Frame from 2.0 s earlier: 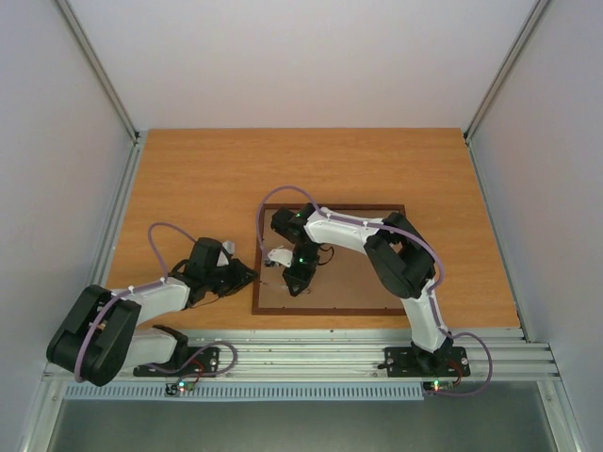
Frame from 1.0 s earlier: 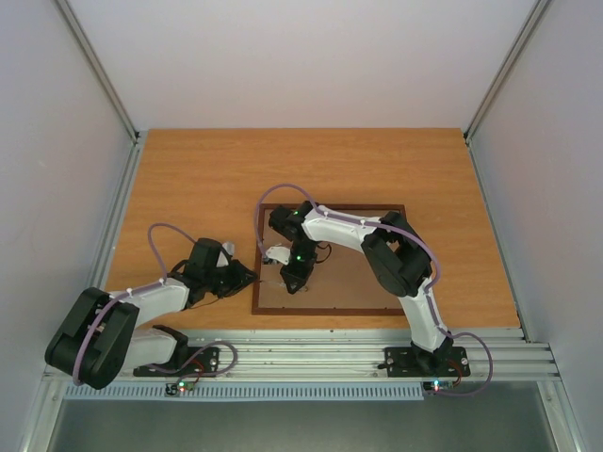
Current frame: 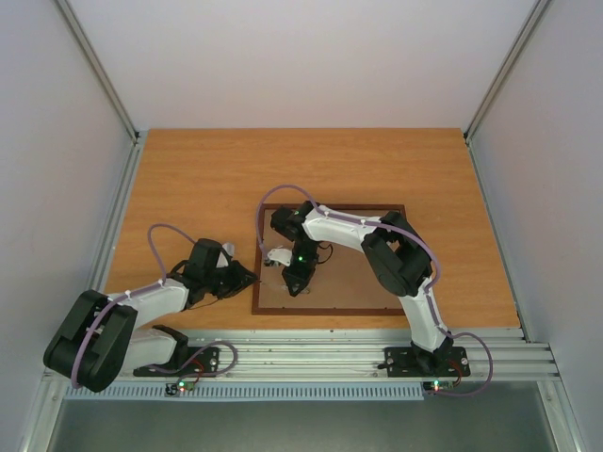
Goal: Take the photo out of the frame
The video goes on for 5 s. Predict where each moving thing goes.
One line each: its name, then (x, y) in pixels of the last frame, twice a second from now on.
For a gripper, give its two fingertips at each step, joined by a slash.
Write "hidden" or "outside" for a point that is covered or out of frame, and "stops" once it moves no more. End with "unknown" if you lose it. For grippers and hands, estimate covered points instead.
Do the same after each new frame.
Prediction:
thin clear screwdriver: (287, 287) (287, 287) (286, 286) (283, 282) (278, 275) (270, 272) (260, 271) (260, 266) (283, 251) (281, 242) (274, 239)
robot's left gripper: (255, 278)/(258, 276) (255, 278)/(258, 276) (255, 278)/(258, 276) (255, 276)/(257, 274) (255, 272)/(257, 271) (252, 276)/(253, 275) (255, 283)/(257, 282) (247, 289)/(251, 286) (242, 275)/(255, 268) (247, 255)/(258, 241) (253, 244)/(257, 228)
robot's right gripper: (294, 296)/(294, 293) (292, 294)/(292, 291) (292, 293)/(292, 289) (288, 289)/(289, 286) (284, 282)/(284, 279) (270, 277)/(271, 274) (246, 269)/(247, 266) (252, 274)/(253, 270) (276, 248)/(278, 244) (277, 241)/(279, 237) (268, 240)/(270, 236)

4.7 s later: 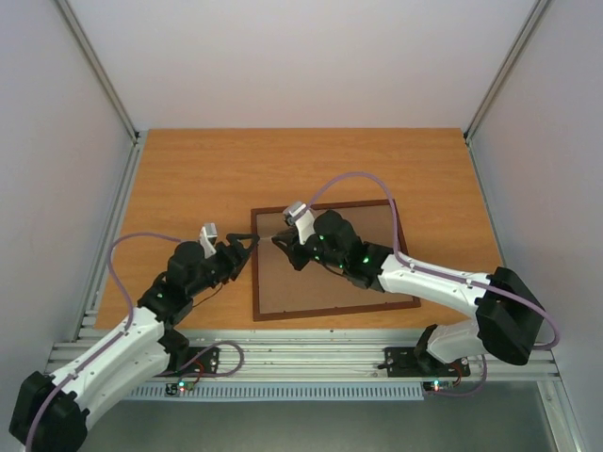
thin clear screwdriver: (277, 239) (272, 239) (270, 241) (269, 245) (268, 250) (267, 250) (265, 250) (265, 250) (270, 250) (283, 250) (297, 249)
robot's left gripper: (250, 250)/(259, 235) (253, 238)/(256, 224) (253, 227)/(253, 225) (250, 228)/(250, 227) (254, 230)/(254, 230) (256, 232)/(256, 231) (256, 232)/(256, 232) (255, 232)/(255, 232) (244, 239)/(250, 234) (240, 259)/(258, 255) (253, 257)/(262, 256)
robot's right gripper: (274, 240)/(276, 236) (268, 241)/(270, 237) (267, 241)/(270, 237) (269, 255)/(274, 245) (271, 261)/(274, 247) (274, 263)/(276, 253) (274, 260)/(275, 254) (276, 262)/(277, 256) (286, 257)/(287, 253) (304, 259)/(305, 255) (310, 260)/(311, 256)

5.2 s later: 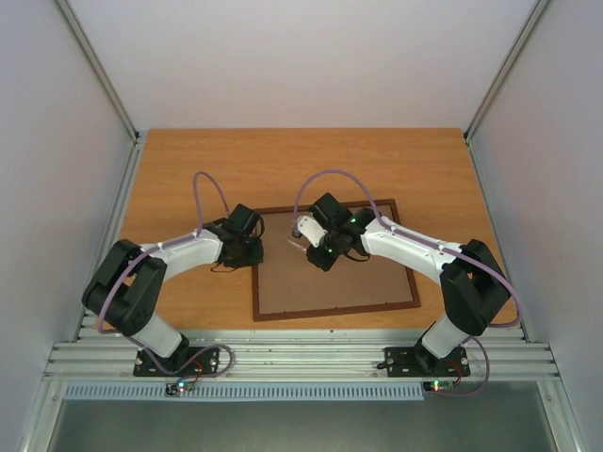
brown wooden picture frame: (330, 257) (329, 272) (335, 282) (335, 282) (334, 282) (334, 281) (335, 280) (336, 279) (335, 277) (332, 274) (330, 273)
thin clear screwdriver: (303, 249) (302, 255) (293, 261) (285, 265) (281, 268) (281, 267) (280, 264) (279, 260) (272, 254) (263, 252) (260, 254)
robot's left gripper: (255, 257)/(259, 257) (252, 271)/(256, 271) (259, 275)/(264, 275) (255, 276)/(263, 275) (257, 276)/(261, 276) (257, 276)/(261, 276) (259, 276)/(263, 275) (261, 275)/(265, 275) (260, 275)/(264, 275) (261, 275)/(264, 275) (252, 282)/(257, 281)
robot's right gripper: (311, 260)/(311, 256) (310, 266)/(311, 262) (303, 272)/(304, 268) (298, 276)/(298, 273) (295, 278)/(295, 274) (293, 277)/(293, 273) (292, 273)/(292, 270) (287, 267)/(287, 264) (278, 264)/(279, 260) (260, 252)/(261, 249) (256, 260)/(256, 256)

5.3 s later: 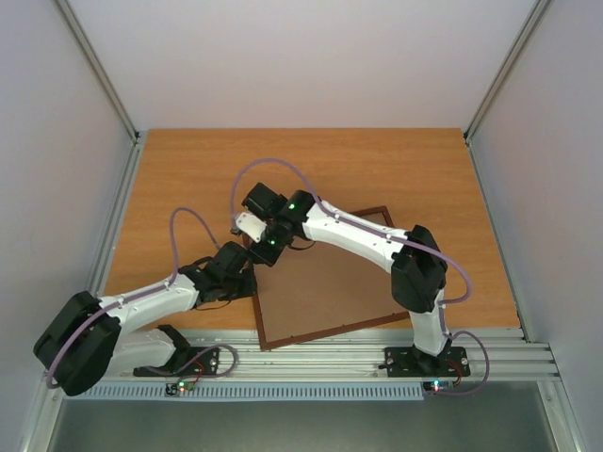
brown wooden picture frame: (330, 273) (330, 273) (330, 273) (330, 273) (330, 273) (330, 273) (330, 273) (330, 273) (330, 273) (327, 271) (315, 264)
thin clear screwdriver: (261, 256) (340, 241) (404, 234) (431, 233) (435, 234) (428, 238) (419, 243) (412, 247) (412, 247) hidden hidden
robot's left gripper: (253, 284)/(258, 283) (243, 278)/(254, 275) (224, 274)/(244, 266) (216, 280)/(242, 271) (223, 285)/(250, 277) (231, 287)/(256, 279) (237, 290)/(260, 281) (238, 289)/(261, 280) (240, 289)/(263, 280) (240, 287)/(262, 279) (232, 286)/(256, 277)
robot's right gripper: (254, 262)/(255, 258) (330, 236)/(333, 232) (402, 227)/(407, 226) (427, 230)/(431, 231) (428, 234)/(438, 239) (416, 235)/(442, 244) (409, 248)/(441, 256) (396, 272)/(430, 282) (399, 293)/(434, 307) (383, 293)/(418, 302) (358, 255)/(391, 260)

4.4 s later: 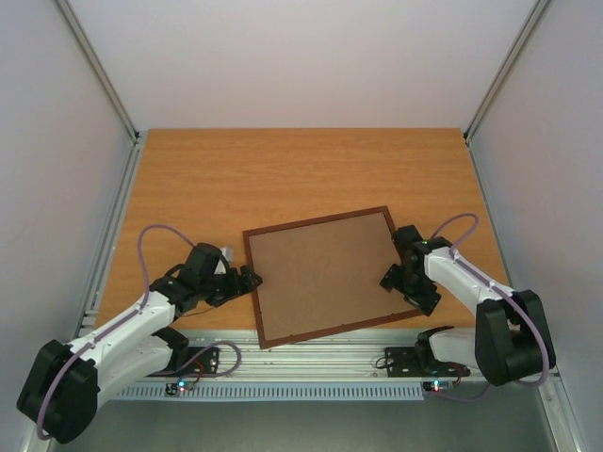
brown wooden picture frame: (329, 272) (317, 265) (309, 260) (305, 259) (292, 254) (285, 244) (296, 232) (304, 227) stops
robot's left gripper: (240, 288)/(263, 279) (233, 285)/(256, 276) (226, 290)/(251, 281) (210, 245)/(241, 235) (212, 216)/(242, 206) (214, 224)/(242, 214) (230, 247)/(257, 239) (237, 266)/(264, 258) (232, 254)/(254, 251) (240, 252)/(251, 251) (244, 252)/(252, 251)
robot's right gripper: (386, 296)/(421, 305) (360, 260)/(393, 266) (363, 283)/(396, 288) (354, 282)/(385, 290) (341, 267)/(370, 276) (330, 248)/(359, 255) (327, 216)/(355, 215) (340, 228)/(370, 219) (334, 248)/(362, 228) (303, 276)/(319, 243) (286, 280)/(292, 250)

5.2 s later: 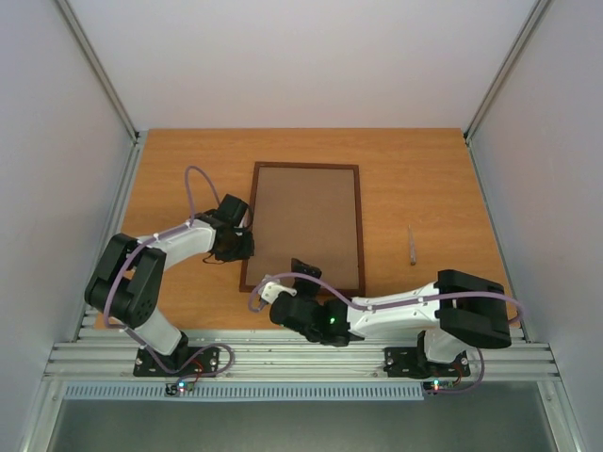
brown wooden picture frame: (305, 227) (303, 226) (302, 227) (301, 225) (301, 224) (300, 224) (292, 214) (294, 209) (288, 198) (283, 191) (281, 187)
robot's left gripper: (247, 252)/(251, 251) (246, 252)/(250, 252) (245, 254)/(249, 253) (244, 252)/(248, 251) (244, 250)/(248, 249) (244, 251)/(248, 251) (241, 246)/(244, 245) (214, 243)/(227, 231) (201, 235)/(215, 217) (196, 237)/(210, 218) (195, 241)/(208, 221)
robot's right gripper: (286, 290)/(287, 260) (287, 301)/(281, 272) (288, 303)/(279, 275) (290, 314)/(280, 284) (288, 297)/(280, 270) (289, 283)/(284, 263) (289, 269)/(286, 260) (289, 261)/(287, 253) (285, 247)/(287, 240) (286, 240)/(291, 234) (302, 236)/(307, 233)

